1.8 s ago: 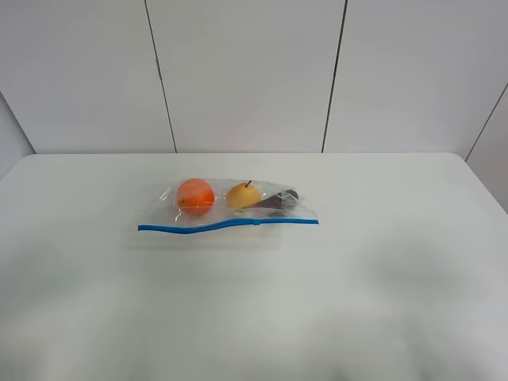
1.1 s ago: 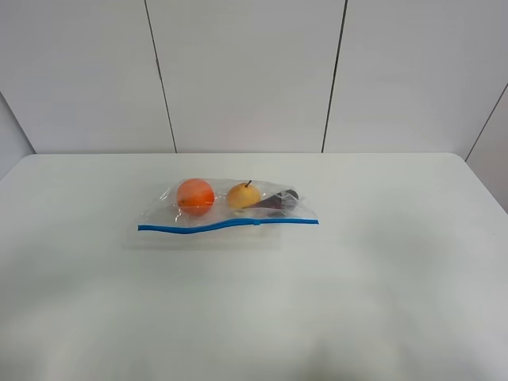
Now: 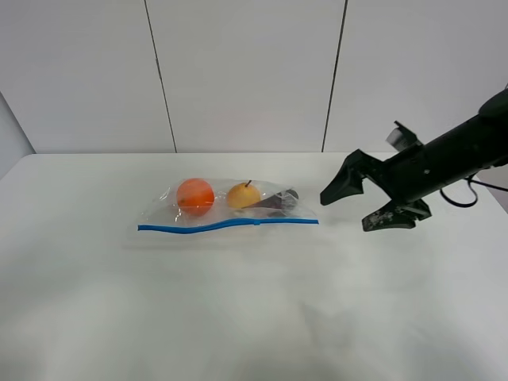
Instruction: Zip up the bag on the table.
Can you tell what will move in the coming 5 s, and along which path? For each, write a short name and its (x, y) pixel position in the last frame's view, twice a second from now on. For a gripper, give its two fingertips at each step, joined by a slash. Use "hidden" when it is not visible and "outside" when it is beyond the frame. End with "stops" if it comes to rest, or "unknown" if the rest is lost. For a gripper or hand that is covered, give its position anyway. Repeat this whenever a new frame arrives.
clear zip bag with blue zipper, holding produce: (228, 206) (228, 206) (228, 206) (228, 206) (227, 205) (226, 205) (225, 205) (220, 202) stops
right gripper: (321, 201)/(364, 226) (297, 222)/(323, 240) (299, 214)/(317, 228) (296, 212)/(313, 226) (298, 214)/(310, 225) (300, 215)/(307, 223) (302, 217)/(304, 221) (293, 201)/(296, 207) (288, 192)/(291, 198) stops

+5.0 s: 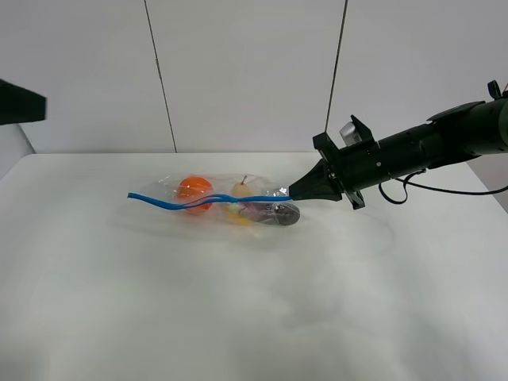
left gripper: (45, 16)/(46, 108) (124, 63)/(124, 143) (201, 91)/(204, 166) (243, 143)/(244, 205) (251, 181)/(252, 221) (246, 185)/(248, 207) (241, 189)/(242, 198) (239, 191)/(239, 195) (227, 179)/(227, 183) (201, 162)/(201, 166) (172, 151)/(172, 155)

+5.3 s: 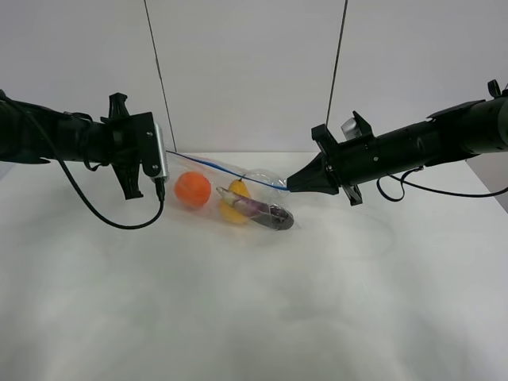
left gripper: (158, 148)/(158, 152) (148, 146)/(148, 150) (145, 146)/(145, 150) (142, 147)/(142, 151) (139, 150)/(139, 154) (122, 146)/(123, 162) (116, 116)/(116, 127) (138, 116)/(121, 126) (128, 145)/(94, 151) (76, 184)/(24, 180) (56, 194)/(3, 188)

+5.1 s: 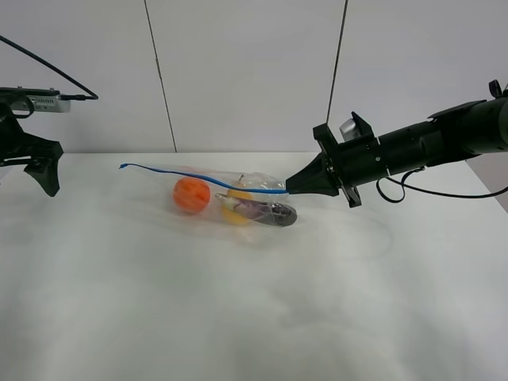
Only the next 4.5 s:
clear zip bag with blue zipper, holding produce: (216, 198) (216, 198) (216, 198) (216, 198) (213, 216) (208, 242) (208, 249) stops
left gripper: (53, 196)/(0, 190) (2, 230)/(0, 222) outside outside outside outside outside outside outside outside
right gripper: (286, 187)/(288, 192) (286, 187)/(288, 192) (285, 187)/(287, 192) (285, 187)/(287, 192) (298, 184)/(317, 193) (320, 180)/(364, 193) (374, 172)/(427, 170) outside outside outside

